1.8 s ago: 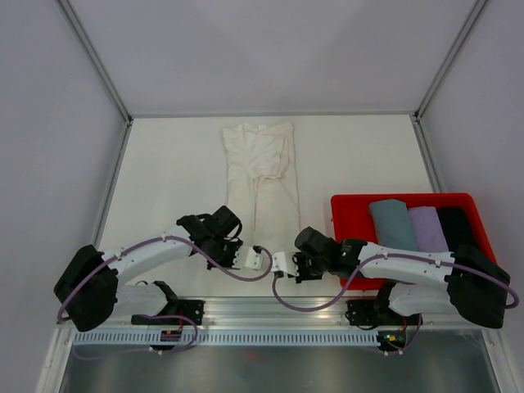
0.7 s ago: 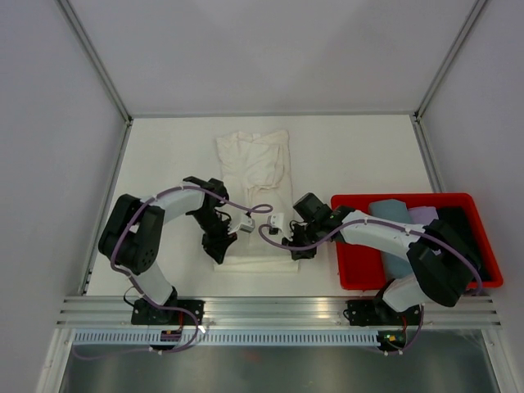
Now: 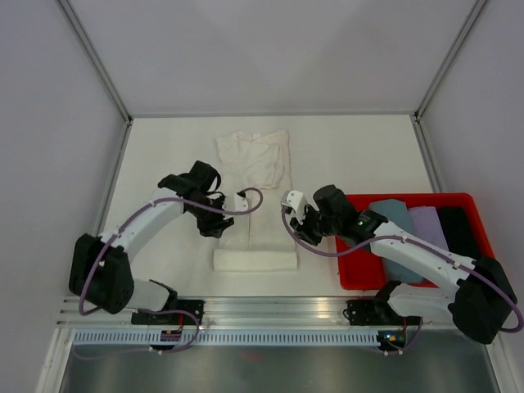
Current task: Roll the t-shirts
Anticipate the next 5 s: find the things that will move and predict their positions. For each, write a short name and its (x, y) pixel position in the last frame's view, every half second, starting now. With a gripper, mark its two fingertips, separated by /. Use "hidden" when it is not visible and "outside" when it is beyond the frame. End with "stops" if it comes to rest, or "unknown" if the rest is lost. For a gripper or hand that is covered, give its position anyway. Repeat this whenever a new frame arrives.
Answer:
robot's left gripper: (221, 228)/(221, 238) (218, 263)/(215, 277) (222, 263)/(222, 265) (223, 262)/(223, 262) (223, 262)/(223, 262) (221, 272)/(221, 272) (217, 274)/(217, 274) (218, 257)/(218, 257) (218, 252)/(218, 253) (219, 247)/(219, 250) (215, 227)/(217, 231)
robot's right gripper: (293, 236)/(294, 234) (291, 245)/(292, 242) (291, 271)/(291, 264) (293, 271)/(292, 263) (292, 267)/(292, 262) (292, 275)/(292, 275) (290, 264)/(290, 264) (290, 253)/(290, 253) (291, 243)/(294, 237) (277, 252)/(277, 252) (281, 250)/(281, 250)

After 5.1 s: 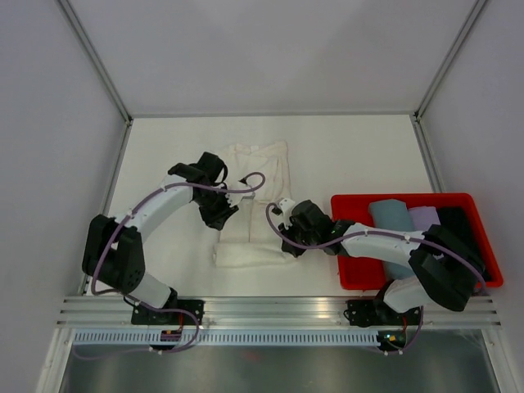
white t-shirt: (254, 205) (254, 205) (254, 205) (254, 204) (254, 204) (254, 204) (252, 216) (252, 221) stops
robot's left gripper: (220, 224)/(222, 229) (223, 249)/(225, 254) (223, 247)/(225, 253) (223, 238)/(226, 253) (220, 252)/(221, 267) (222, 259)/(222, 259) (217, 272)/(217, 272) (210, 276)/(210, 276) (215, 269)/(215, 269) (215, 256)/(216, 261) (219, 245)/(221, 252)
robot's right gripper: (282, 249)/(282, 249) (284, 258)/(284, 258) (297, 253)/(297, 253) (287, 236)/(293, 221) (291, 265)/(291, 249) (288, 253)/(288, 253) (285, 263)/(285, 263) (284, 273)/(284, 273) (289, 267)/(289, 267) (290, 266)/(293, 263) (288, 261)/(292, 258)

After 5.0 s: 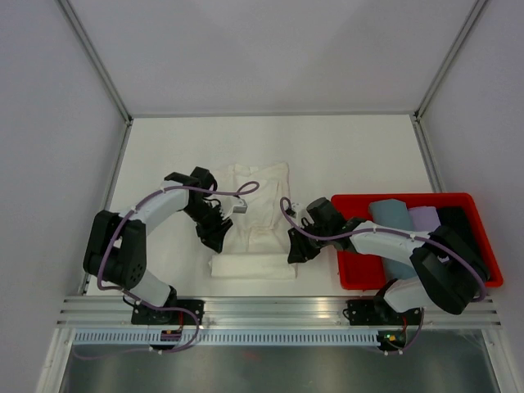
white t-shirt: (252, 222) (252, 220) (251, 218) (249, 218) (248, 217) (248, 216) (248, 215) (248, 215) (246, 222) (243, 233) (243, 234)
robot's left gripper: (220, 245)/(222, 251) (222, 256)/(224, 261) (223, 253)/(224, 258) (221, 252)/(223, 257) (214, 249)/(216, 255) (204, 240)/(206, 257) (216, 255)/(213, 276) (215, 257)/(215, 257) (211, 263)/(211, 263) (206, 273)/(206, 273) (207, 261)/(207, 266)
robot's right gripper: (288, 261)/(292, 258) (290, 249)/(295, 245) (282, 264)/(285, 244) (291, 275)/(288, 254) (284, 266)/(283, 260) (284, 263)/(284, 260) (286, 260)/(286, 258) (284, 258)/(285, 256) (281, 263)/(281, 261) (281, 274)/(281, 272) (285, 263)/(289, 258)

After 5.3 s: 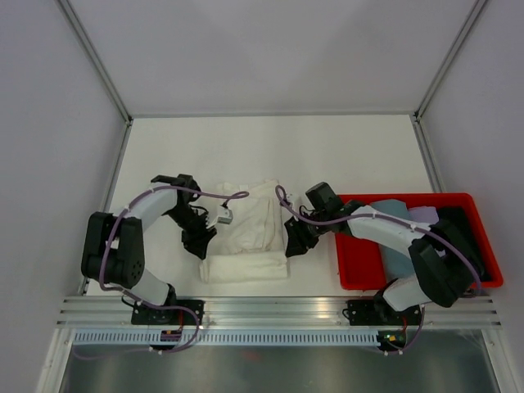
white t-shirt: (243, 234) (243, 234) (243, 234) (244, 231) (243, 216) (242, 211) stops
robot's left gripper: (204, 251)/(205, 258) (197, 259)/(201, 265) (208, 261)/(209, 264) (210, 257)/(210, 257) (207, 239)/(207, 239) (206, 228)/(209, 232) (200, 235)/(206, 240) (204, 237)/(206, 238) (201, 238)/(201, 238) (194, 237)/(201, 242) (199, 227)/(204, 250)
robot's right gripper: (286, 255)/(290, 249) (286, 259)/(295, 253) (280, 253)/(284, 250) (282, 253)/(282, 253) (284, 236)/(284, 236) (281, 224)/(287, 222) (277, 239)/(284, 236) (278, 246)/(281, 245) (278, 245)/(278, 245) (276, 245)/(281, 242) (273, 243)/(278, 224)

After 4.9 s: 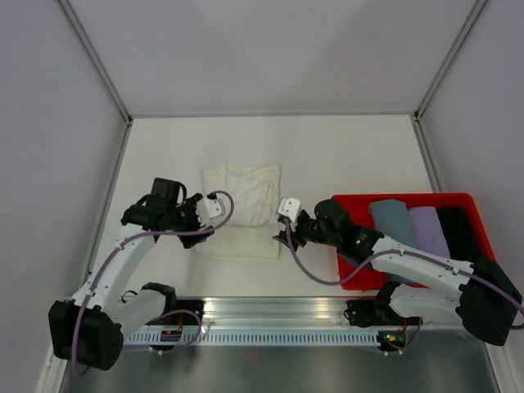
white t-shirt: (240, 211) (240, 211) (240, 210) (240, 209) (240, 223) (240, 227) (240, 222) (240, 227) (240, 232) stops
robot's left gripper: (199, 219)/(205, 239) (206, 243)/(205, 268) (204, 240)/(204, 255) (205, 250)/(205, 250) (204, 267)/(204, 267) (203, 240)/(202, 248) (203, 236)/(205, 257) (203, 237)/(205, 247) (203, 258)/(203, 259) (203, 249)/(203, 251) (202, 248)/(203, 250)
robot's right gripper: (273, 237)/(279, 220) (280, 267)/(277, 247) (269, 259)/(266, 244) (270, 251)/(270, 251) (273, 260)/(273, 260) (274, 256)/(274, 256) (270, 240)/(270, 240) (271, 240)/(271, 240) (276, 258)/(276, 258) (272, 238)/(276, 234) (268, 240)/(273, 234)

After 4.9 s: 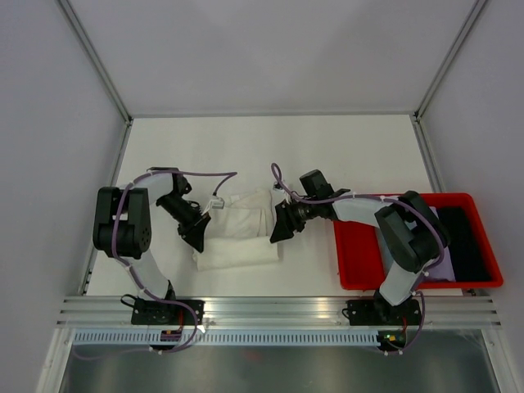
white t-shirt: (238, 231) (239, 233) (239, 236) (238, 234) (238, 232) (239, 231) (239, 230) (239, 230) (239, 232) (243, 249) (245, 259)
robot's left gripper: (202, 249)/(203, 251) (202, 253)/(202, 253) (202, 254)/(202, 256) (193, 226)/(197, 234) (201, 243)/(202, 269) (201, 255)/(201, 266) (203, 259)/(203, 259) (202, 258)/(202, 258) (201, 258)/(201, 258) (202, 261)/(202, 261) (204, 266)/(204, 267)
robot's right gripper: (271, 240)/(277, 234) (272, 245)/(272, 245) (273, 247)/(273, 247) (269, 234)/(269, 234) (269, 231)/(269, 231) (266, 230)/(271, 228) (279, 219)/(285, 206) (279, 256)/(277, 236) (273, 246)/(273, 246) (277, 264)/(277, 264) (282, 260)/(282, 260)

